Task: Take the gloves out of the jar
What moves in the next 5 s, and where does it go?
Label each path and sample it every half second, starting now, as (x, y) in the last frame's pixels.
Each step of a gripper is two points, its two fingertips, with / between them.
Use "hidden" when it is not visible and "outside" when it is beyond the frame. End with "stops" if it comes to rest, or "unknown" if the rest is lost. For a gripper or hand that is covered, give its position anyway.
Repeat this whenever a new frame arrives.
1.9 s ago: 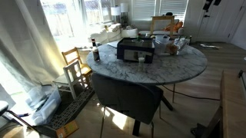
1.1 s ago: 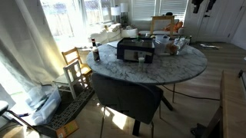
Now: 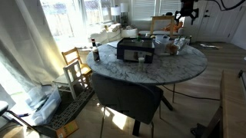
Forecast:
gripper: (191, 25)/(179, 26) (190, 25)/(177, 26) (184, 25)/(172, 25) (180, 29)/(169, 27) (178, 33)/(167, 30) (176, 34)/(166, 32) (173, 33)/(164, 32) (171, 34)/(165, 34) (169, 35)/(164, 34) (167, 36)/(163, 35) (166, 35)/(164, 35)

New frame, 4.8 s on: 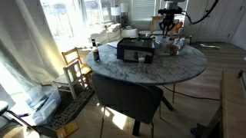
grey and black gloves: (164, 39) (165, 37) (168, 32) (170, 27) (172, 22) (172, 23) (174, 29) (174, 33) (173, 36) (172, 39) hidden
gripper: (166, 36)/(163, 35) (166, 34)/(165, 34) (170, 27)/(169, 27) (174, 17)/(173, 17) (177, 15)/(176, 15) (175, 18)/(174, 17) (176, 24)/(175, 23) (178, 31)/(177, 31) (181, 36)/(180, 36) (179, 38)/(178, 38) (175, 37)/(171, 37)

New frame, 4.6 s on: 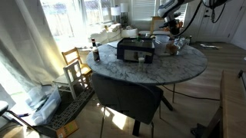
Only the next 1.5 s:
gripper: (179, 38)/(177, 38) (174, 36)/(169, 36) (179, 23)/(171, 23) (177, 16)/(167, 16)

